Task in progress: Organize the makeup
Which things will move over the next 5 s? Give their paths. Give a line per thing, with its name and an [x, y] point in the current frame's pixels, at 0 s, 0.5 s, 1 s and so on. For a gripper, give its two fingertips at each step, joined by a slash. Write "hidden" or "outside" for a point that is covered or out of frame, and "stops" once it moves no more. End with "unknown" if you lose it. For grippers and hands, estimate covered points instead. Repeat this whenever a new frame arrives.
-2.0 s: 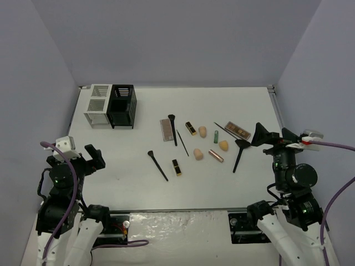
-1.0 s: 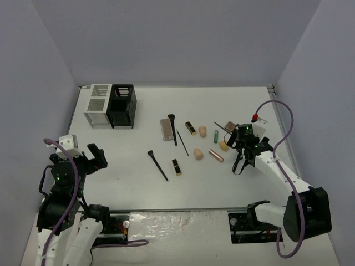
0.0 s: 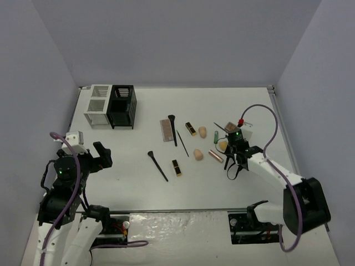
black fan brush: [231, 151] [194, 131] [173, 123] [168, 122] [167, 124] [142, 108] [120, 95] [104, 86] [91, 80] [93, 86] hidden
robot's left gripper: [86, 154]/[109, 149] [126, 122]/[143, 121] [157, 118]/[171, 119] [164, 113]/[172, 113] [169, 113]/[171, 113] [143, 102]/[146, 102] [93, 69]/[96, 68] [79, 63]/[81, 62] [84, 74]/[91, 70] [74, 77]/[90, 68] [89, 108]/[111, 101]
robot's right gripper: [229, 149]/[232, 150] [193, 129]/[195, 129] [171, 126]/[173, 125] [168, 126]/[170, 125] [164, 130]/[173, 123] [175, 131]/[194, 121] [187, 141]/[207, 131] [185, 146]/[203, 137] [184, 150]/[202, 141] [201, 139]/[219, 136] [222, 131]/[233, 132]

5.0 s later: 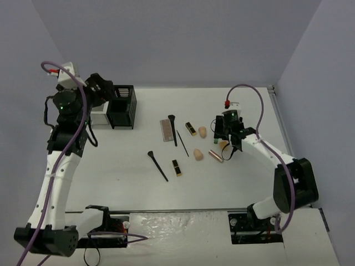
thin black eye brush: hidden [227, 131] [227, 131] [227, 131] [229, 127] [219, 125] [204, 104] [171, 117] [166, 118] [137, 99] [103, 77]
robot's left gripper: [87, 88]/[110, 81] [93, 140]/[115, 135] [94, 141]/[117, 138] [95, 141]/[117, 138] [96, 141]/[119, 138] [105, 140]/[126, 137] [128, 123]/[145, 119] [156, 108]/[173, 108] [169, 110]/[170, 110] [160, 103]/[161, 103] [100, 69]/[102, 68]
robot's right gripper: [219, 132]/[230, 133] [229, 138]/[238, 138] [229, 137]/[238, 137] [229, 137]/[237, 136] [227, 136]/[229, 136] [220, 134]/[221, 134] [207, 112]/[208, 111] [174, 125]/[174, 125] [168, 128]/[169, 127] [162, 134]/[177, 124] [172, 138]/[188, 128]

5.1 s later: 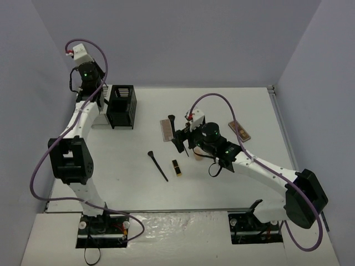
thin black eye brush: [99, 74] [98, 79] hidden [99, 88] [99, 88] [99, 88] [99, 88] [99, 88] [99, 88] [99, 88] hidden
thin black liner brush: [183, 142] [183, 142] [183, 142] [183, 142] [183, 142] [183, 142] [181, 138] [172, 130] [165, 137] [151, 125] [115, 93]
robot's left gripper: [94, 65]/[96, 64] [92, 71]/[93, 70] [90, 76]/[99, 73] [71, 74]/[90, 63] [82, 118]/[103, 109] [94, 142]/[114, 134] [109, 142]/[129, 137] [135, 127]/[152, 124] [157, 119]/[169, 118] [162, 118]/[163, 117] [118, 87]/[120, 87]
robot's right gripper: [172, 139]/[188, 128] [173, 146]/[188, 135] [174, 148]/[190, 138] [179, 140]/[190, 135] [184, 147]/[191, 144] [184, 146]/[186, 145] [185, 142]/[186, 141] [171, 134]/[172, 133] [163, 136]/[164, 136] [159, 141]/[169, 133] [166, 145]/[180, 133]

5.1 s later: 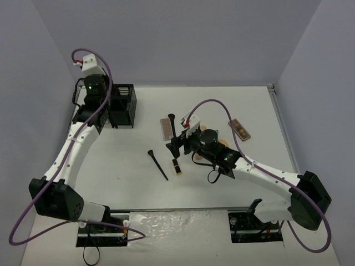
thin black liner brush: [110, 89] [90, 73] [96, 83] [98, 88] [98, 88] [98, 88] [98, 88] [98, 88] [98, 88] [98, 88] hidden
black angled blush brush: [158, 165] [158, 165] [158, 165] [158, 165] [158, 165] [157, 166] [153, 158] [148, 147] [147, 142] [138, 129] [113, 100]
robot's left gripper: [109, 80]/[110, 80] [80, 62]/[82, 61] [88, 72]/[90, 71] [83, 80]/[99, 72] [75, 90]/[94, 78] [105, 139]/[123, 130] [118, 147]/[134, 139] [136, 140]/[152, 135] [148, 136]/[151, 135] [142, 126]/[144, 125] [99, 84]/[102, 83]
robot's right gripper: [166, 145]/[181, 133] [169, 153]/[183, 141] [166, 159]/[178, 147] [160, 164]/[171, 152] [162, 172]/[169, 166] [159, 174]/[164, 170] [160, 171]/[162, 170] [151, 154]/[153, 153] [150, 152]/[152, 151] [148, 154]/[164, 142] [175, 137]/[193, 129]

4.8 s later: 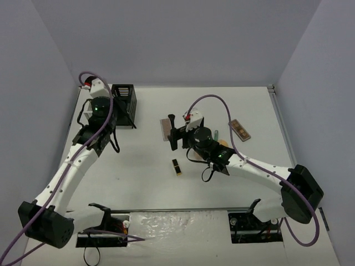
black angled blush brush: [125, 112] [99, 86] [96, 83] [98, 86] stops
black round powder brush: [173, 129] [173, 129] [173, 129] [173, 129] [173, 129] [173, 129] [174, 129] [179, 131] [171, 123] [158, 129] [155, 127]
robot's left gripper: [121, 104]/[123, 103] [86, 71]/[88, 70] [87, 72]/[89, 71] [86, 76]/[97, 72] [62, 75]/[82, 62] [82, 137]/[103, 127] [95, 152]/[114, 144] [99, 150]/[117, 142] [125, 131]/[142, 126] [139, 123]/[156, 118] [155, 121]/[158, 121]
robot's right gripper: [167, 137]/[186, 129] [173, 142]/[191, 133] [172, 149]/[188, 139] [173, 150]/[189, 141] [174, 143]/[186, 138] [175, 148]/[184, 145] [174, 142]/[180, 140] [180, 140]/[182, 140] [175, 139]/[177, 138] [163, 144]/[165, 143] [162, 145]/[164, 144]

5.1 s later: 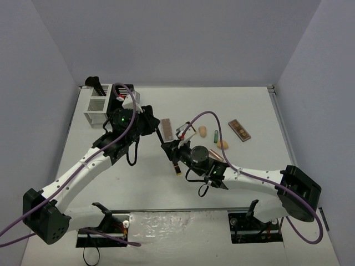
black round powder brush: [155, 126] [138, 117] [100, 90] [95, 81] [96, 83] hidden [97, 85] stops
robot's left gripper: [155, 121]/[158, 120] [138, 109]/[140, 108] [86, 77]/[89, 76] [80, 67]/[83, 66] [82, 79]/[96, 73] [81, 72]/[103, 64] [119, 121]/[140, 116] [127, 135]/[148, 132] [102, 135]/[125, 130] [97, 143]/[120, 139] [103, 143]/[125, 139]
robot's right gripper: [162, 145]/[164, 144] [160, 149]/[177, 138] [172, 143]/[190, 133] [171, 149]/[187, 138] [171, 149]/[187, 139] [178, 143]/[196, 134] [195, 140]/[216, 136] [191, 148]/[210, 143] [164, 142]/[182, 136] [160, 139]/[176, 135] [162, 138]/[171, 136]

